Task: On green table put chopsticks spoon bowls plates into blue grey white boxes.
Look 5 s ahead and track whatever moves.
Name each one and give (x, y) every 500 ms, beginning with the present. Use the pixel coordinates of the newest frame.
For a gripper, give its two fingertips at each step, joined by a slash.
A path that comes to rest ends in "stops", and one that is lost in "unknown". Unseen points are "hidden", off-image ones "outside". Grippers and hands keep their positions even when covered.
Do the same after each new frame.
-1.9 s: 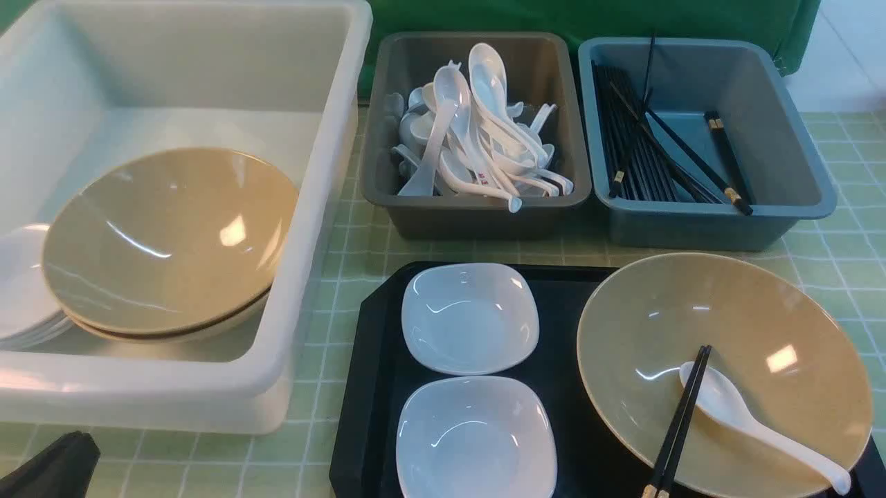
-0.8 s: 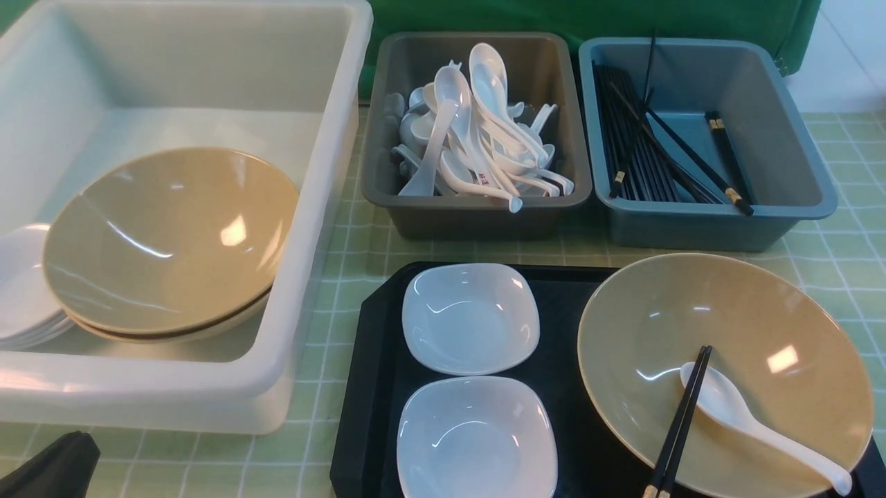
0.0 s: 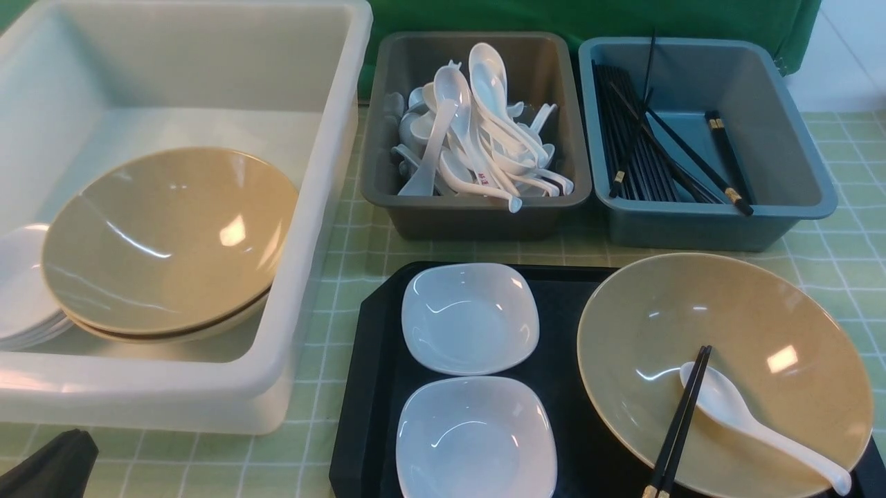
robot's left gripper: (83, 446)/(83, 446) (33, 378)/(33, 378) outside outside (113, 233)/(113, 233) (290, 347)/(290, 347) (307, 354)/(307, 354) (317, 356)/(317, 356) stops
robot's right gripper: outside outside outside outside outside (759, 347)/(789, 334) (670, 352)/(731, 358) (643, 344)/(696, 376) (644, 364)/(697, 398) (640, 387)/(687, 420) (659, 406)/(672, 413)

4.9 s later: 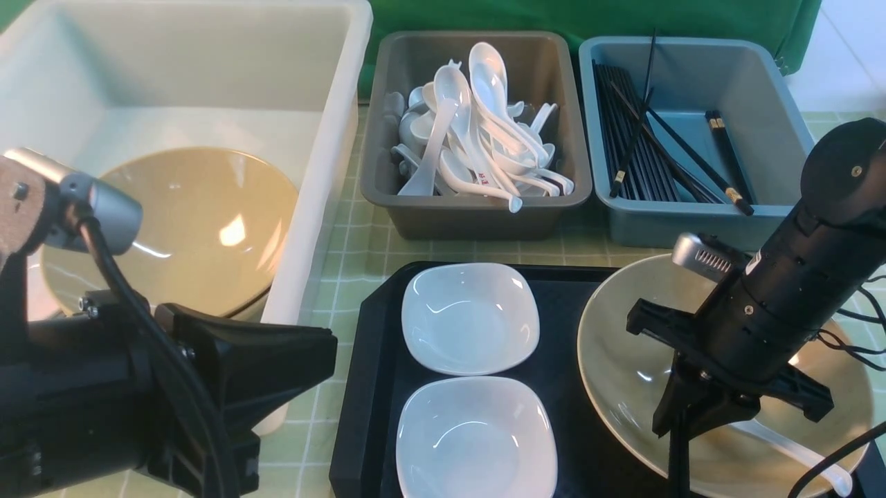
pair of black chopsticks: (680, 436) (695, 408) (689, 293) (695, 124) (662, 111) (651, 127) stops
robot's left gripper: (323, 355)/(323, 355) (323, 356)/(323, 356) (330, 334)/(330, 334) (387, 242)/(387, 242) (399, 251)/(399, 251) (399, 255)/(399, 255) (408, 311)/(408, 311) (389, 385)/(389, 385) (396, 410)/(396, 410) (375, 415)/(375, 415) (375, 410)/(375, 410)
robot's right gripper: (659, 404)/(671, 411) (665, 362)/(678, 368) (660, 227)/(672, 232) (680, 79)/(690, 82) (656, 87)/(665, 90) (647, 112)/(662, 117) (670, 72)/(707, 83) (711, 274)/(749, 251) (727, 392)/(767, 367) (728, 435)/(766, 410) (739, 441)/(752, 432)

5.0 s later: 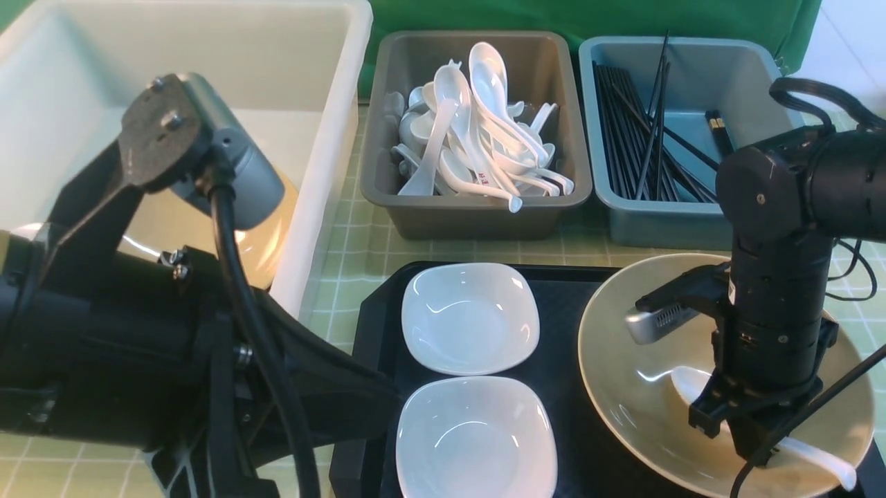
white soup spoon: (755, 425) (663, 322) (572, 219) (499, 137) (500, 138) (500, 138) (500, 138) (500, 138) hidden (500, 138) (500, 138)
large tan bowl: (724, 375) (724, 375) (724, 375) (724, 375) (724, 375) (722, 374) (720, 374) (718, 373) (686, 258) (352, 122) (195, 174)
robot's left gripper: (375, 410)/(375, 410) (295, 292)/(295, 292) (232, 229)/(232, 229) (252, 261)/(253, 261) (344, 315)/(366, 323) (489, 328)/(552, 351) (561, 311)/(610, 323) (600, 334)/(611, 335) (609, 205)/(610, 206) (260, 64)/(262, 64) (14, 170)/(16, 169)
robot's right gripper: (739, 441)/(752, 432) (672, 295)/(686, 287) (485, 88)/(499, 88) (517, 103)/(562, 101) outside outside outside outside outside (744, 276)/(745, 273) (582, 321)/(584, 315)

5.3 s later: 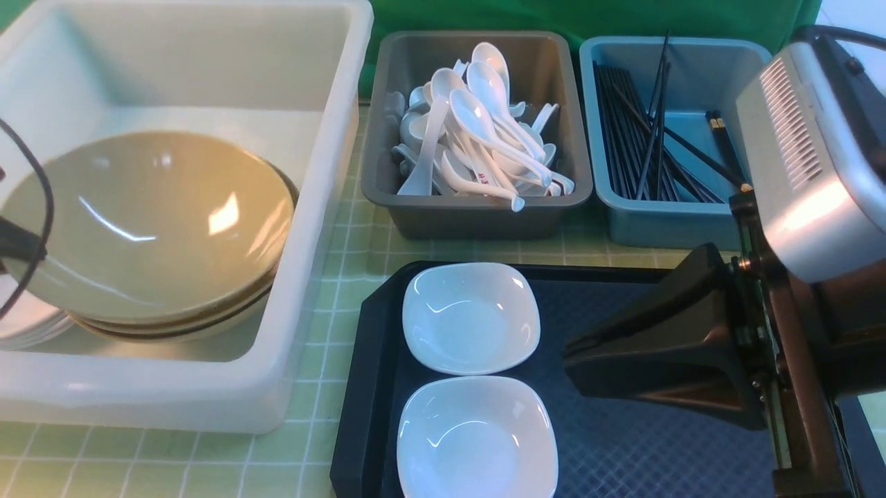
large tan bowl: (145, 227) (164, 225) stops
small white square dish: (471, 318) (471, 318) (471, 318) (471, 318) (471, 318) (471, 318) (471, 318) (478, 321) (540, 330) (641, 362) (669, 422)
robot's left gripper: (39, 250)/(40, 249) (55, 266)/(92, 245) outside/(57, 198) (105, 186)/(188, 189) (409, 354)/(458, 394) (409, 286)/(455, 345) (322, 347)/(365, 427) (324, 340)/(367, 419) (318, 331)/(361, 409) (341, 264)/(392, 336) (375, 266)/(428, 330)
robot's right gripper: (578, 313)/(580, 305) (576, 313)/(579, 301) (575, 316)/(580, 302) (591, 317)/(598, 299) (723, 333)/(732, 314) (603, 317)/(634, 309) (533, 280)/(562, 289) (525, 307)/(536, 310) (584, 283)/(588, 284) (722, 370)/(727, 371) (731, 397)/(755, 404)

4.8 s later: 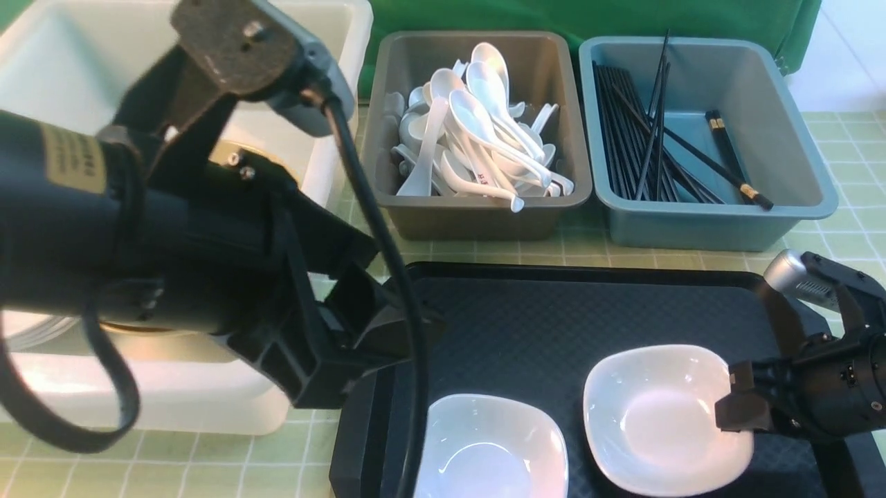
small white square dish: (667, 421) (673, 425) (673, 425) (673, 425) (673, 425) (673, 425) (524, 342) (277, 203) (63, 116) (1, 222) (3, 279)
robot's left gripper: (369, 261)/(421, 327) (379, 258)/(432, 320) (437, 310)/(487, 356) (528, 317)/(575, 347) (557, 361)/(607, 375) (600, 391)/(644, 399) (623, 383)/(624, 383) (382, 74)/(384, 74) outside outside outside
robot's right gripper: (738, 400)/(747, 403) (724, 378)/(783, 391) (768, 380)/(812, 352) (814, 428)/(856, 378) (801, 427)/(843, 374) (800, 420)/(843, 368) (801, 418)/(844, 365) (702, 298)/(726, 231) (315, 304)/(334, 234) (290, 247)/(292, 244) (298, 299)/(299, 295)

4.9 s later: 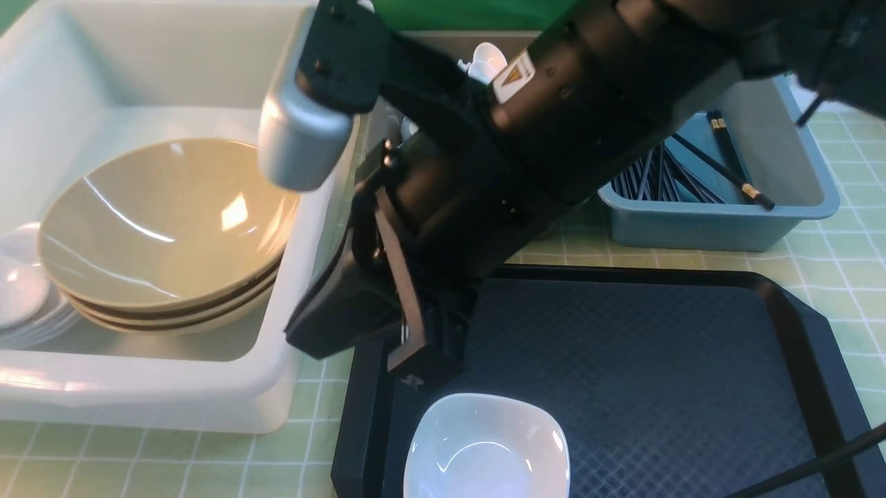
large tan bowl: (168, 225) (168, 225) (168, 225) (168, 225) (168, 225) (141, 221) (121, 222) (112, 229) (105, 235) stops
small white square dish: (485, 459) (485, 459) (485, 459) (485, 459) (485, 459) (478, 370) (475, 317) hidden hidden hidden hidden
large white plastic box: (159, 208) (159, 208) (159, 208) (159, 208) (159, 208) (148, 202) (140, 202) (138, 211) stops
robot's left gripper: outside outside (134, 160)/(201, 144) (391, 402)/(442, 426) (418, 425)/(469, 440) (461, 441)/(464, 442) (233, 190)/(234, 189) outside outside outside outside
robot's right gripper: (295, 283)/(296, 280) (305, 306)/(306, 303) (507, 229)/(509, 226) (628, 300)/(629, 295) (655, 314)/(656, 306) (655, 315)/(655, 307) (615, 137)/(619, 131) (596, 149)/(600, 143) (596, 149)/(599, 144) (596, 154)/(600, 147) (597, 158)/(602, 149)

